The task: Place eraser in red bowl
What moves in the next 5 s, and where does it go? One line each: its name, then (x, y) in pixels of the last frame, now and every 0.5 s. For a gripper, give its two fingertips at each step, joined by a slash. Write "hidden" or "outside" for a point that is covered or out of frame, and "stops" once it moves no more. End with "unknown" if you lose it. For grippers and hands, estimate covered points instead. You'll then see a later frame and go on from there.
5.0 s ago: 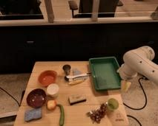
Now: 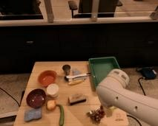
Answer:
robot's right gripper: (108, 116)/(98, 93) (103, 116)/(95, 93) (99, 116)/(91, 93) (95, 116)/(88, 93) (90, 114)/(84, 93) (84, 113)/(80, 92) (81, 113)/(78, 92) (80, 112)/(77, 92) (79, 111)/(77, 92) stops

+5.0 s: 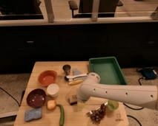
robot's right gripper: (78, 110)/(77, 92) (78, 110)/(77, 92) (78, 110)/(77, 92) (78, 110)/(78, 92) (78, 110)/(78, 93) (79, 110)/(78, 93) (79, 110)/(79, 93) (79, 110)/(79, 93) stops

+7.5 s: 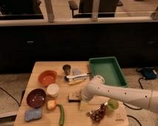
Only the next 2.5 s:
robot's right gripper: (81, 110)/(81, 93) (81, 110)/(81, 93) (81, 110)/(81, 93) (81, 110)/(81, 93) (80, 110)/(80, 93) (79, 109)/(78, 93)

